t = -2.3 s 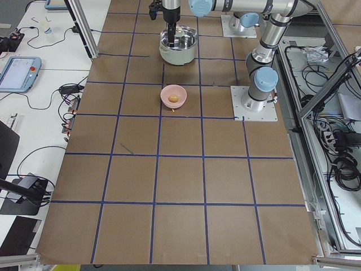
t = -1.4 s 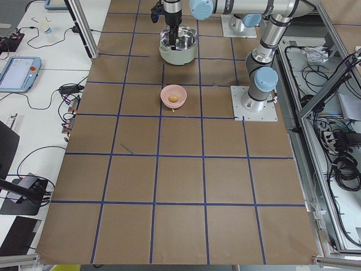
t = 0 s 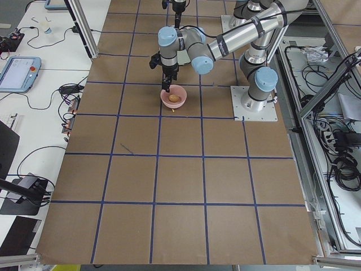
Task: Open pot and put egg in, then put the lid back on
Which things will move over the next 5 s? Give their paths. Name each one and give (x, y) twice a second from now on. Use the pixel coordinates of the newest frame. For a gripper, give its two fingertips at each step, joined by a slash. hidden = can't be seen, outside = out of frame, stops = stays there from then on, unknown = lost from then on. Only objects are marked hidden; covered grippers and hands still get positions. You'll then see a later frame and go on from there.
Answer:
glass pot lid: (179, 36) (179, 36) (179, 35) (177, 33) (172, 17) (168, 2) stops
robot's left gripper: (168, 91)/(175, 80) (169, 98)/(176, 87) (168, 99)/(174, 89) (172, 101)/(176, 89) (173, 101)/(176, 90) (175, 102)/(176, 91) (172, 104)/(174, 93) stops
robot's right gripper: (177, 32)/(179, 24) (178, 35)/(180, 27) (179, 36)/(180, 30) (177, 33)/(178, 28) (171, 15)/(172, 11) outside outside outside outside stops

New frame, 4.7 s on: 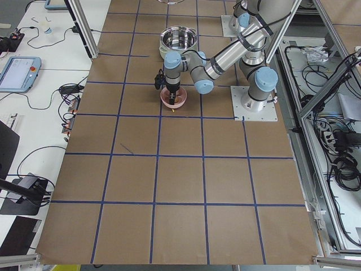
brown egg: (174, 99) (174, 100) (173, 100) (172, 96) (170, 77) (167, 59) (168, 46) (172, 40) hidden hidden hidden
robot's left gripper: (173, 105)/(174, 95) (173, 104)/(174, 97) (172, 104)/(173, 98) (170, 103)/(171, 97) (164, 91)/(165, 85) (163, 64)/(163, 59) (168, 47)/(168, 41) (173, 42)/(172, 37) (175, 43)/(174, 38) (172, 46)/(172, 41) (170, 46)/(169, 41)

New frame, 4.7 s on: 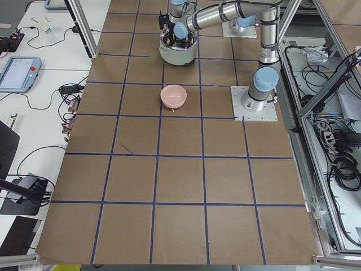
glass pot lid: hidden hidden hidden hidden (171, 7) (174, 27) (176, 30) (178, 32) stops
robot's left gripper: (171, 46)/(170, 41) (169, 46)/(169, 40) (167, 43)/(165, 33) (172, 41)/(170, 30) (177, 40)/(178, 29) (175, 43)/(178, 32) (175, 46)/(177, 35) stops
robot's right gripper: outside outside outside outside (172, 7)/(173, 3) (175, 24)/(176, 20) (178, 28)/(179, 24) (180, 31)/(181, 27) stops

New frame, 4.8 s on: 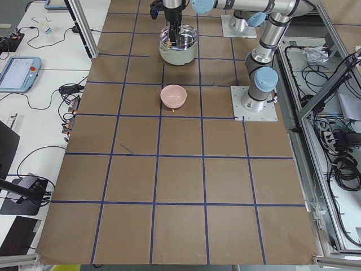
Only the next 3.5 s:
robot's right gripper: (179, 32)/(180, 28) (179, 32)/(180, 28) (179, 32)/(180, 28) (179, 32)/(180, 28) (176, 29)/(177, 24) (164, 2)/outside outside outside

